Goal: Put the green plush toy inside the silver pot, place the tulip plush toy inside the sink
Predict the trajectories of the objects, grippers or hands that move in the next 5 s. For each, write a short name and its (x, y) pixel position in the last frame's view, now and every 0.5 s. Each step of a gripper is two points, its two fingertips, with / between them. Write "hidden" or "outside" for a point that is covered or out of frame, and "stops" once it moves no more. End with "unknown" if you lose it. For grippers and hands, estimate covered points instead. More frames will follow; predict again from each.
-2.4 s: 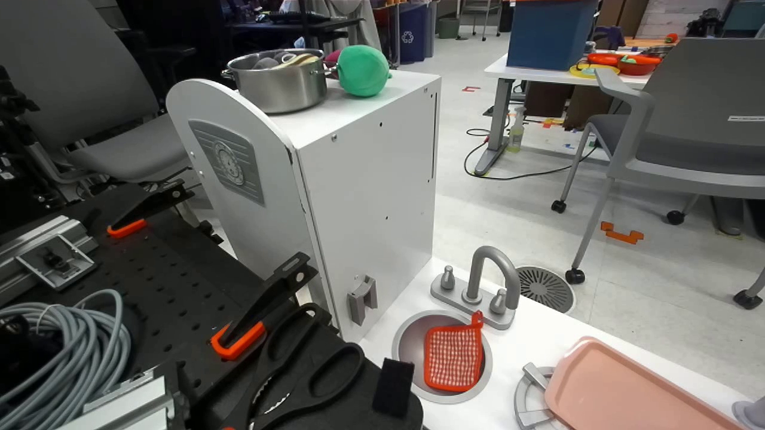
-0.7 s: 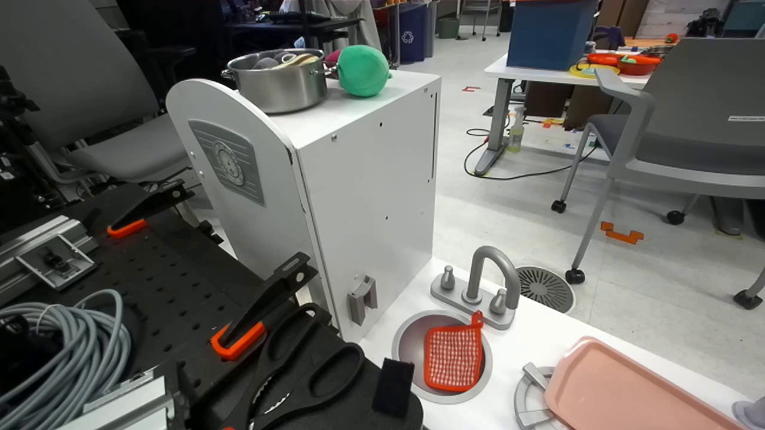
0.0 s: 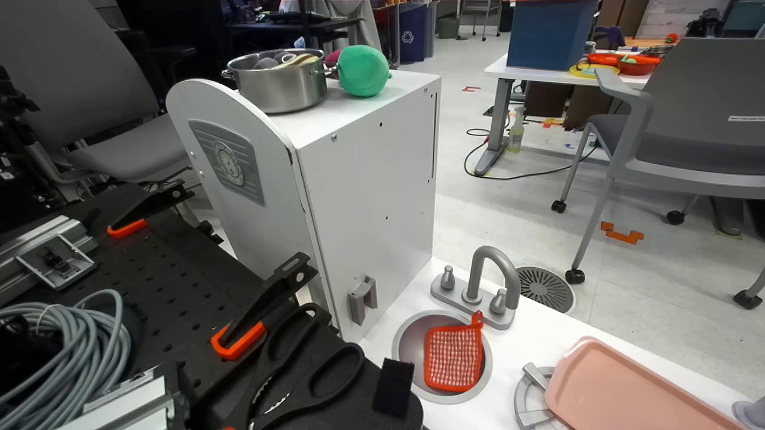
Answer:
black robot gripper: outside outside outside outside outside outside (362, 17)/(385, 23) (364, 21)/(386, 26) (365, 26)/(388, 30) (365, 31)/(387, 35) (360, 39)/(372, 42)

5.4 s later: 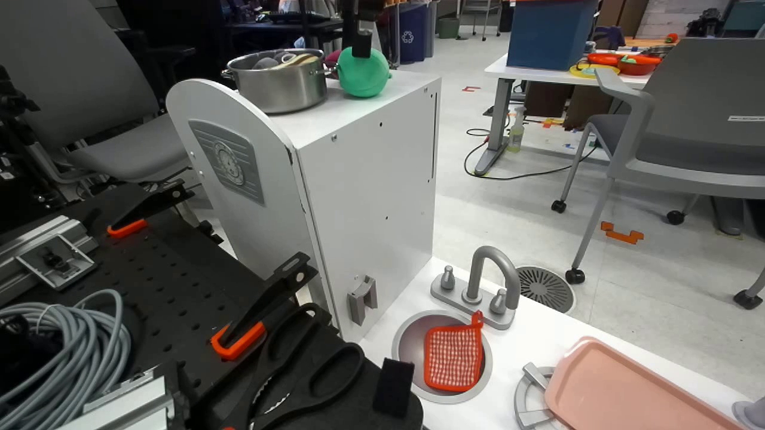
green plush ball: (362, 72) (365, 73) (369, 68) (380, 20) (351, 8) (311, 4) (271, 0) (264, 0) (271, 5) (283, 37) (284, 38)

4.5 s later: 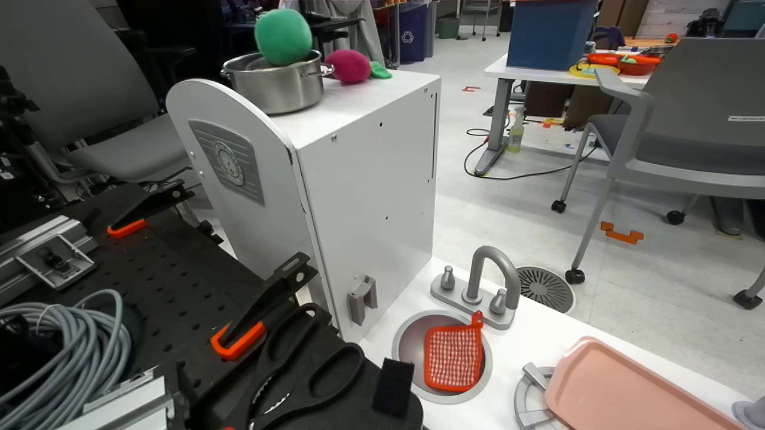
black robot gripper: outside outside outside outside outside outside (399, 23)/(344, 19) (389, 9)/(331, 19) (386, 19)/(327, 31) (384, 29)/(325, 40) (376, 46)/(333, 49)

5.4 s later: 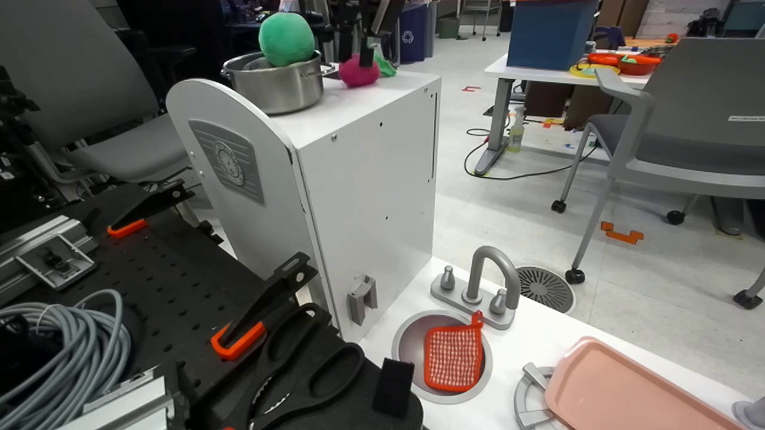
pink tulip plush toy: (365, 68) (371, 67) (384, 51) hidden hidden hidden hidden hidden hidden (265, 1) (305, 82)
black robot gripper: (366, 64)/(345, 61) (364, 67)/(357, 62) (375, 50)/(368, 45) outside outside outside outside outside outside outside outside

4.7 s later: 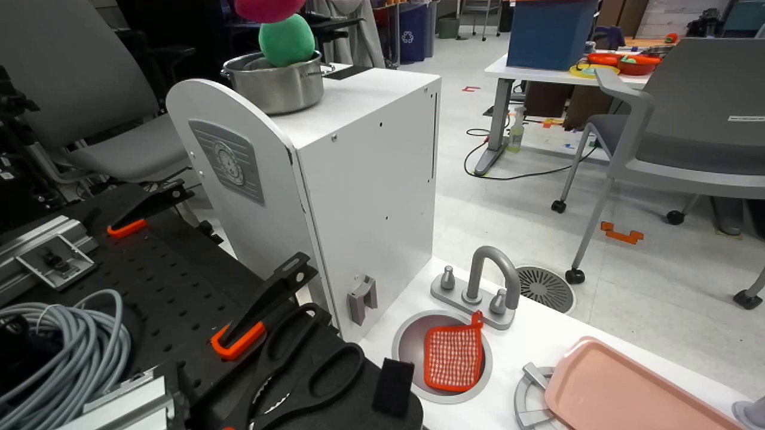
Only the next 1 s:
pink tulip plush toy: (270, 1) (336, 152) (403, 303)

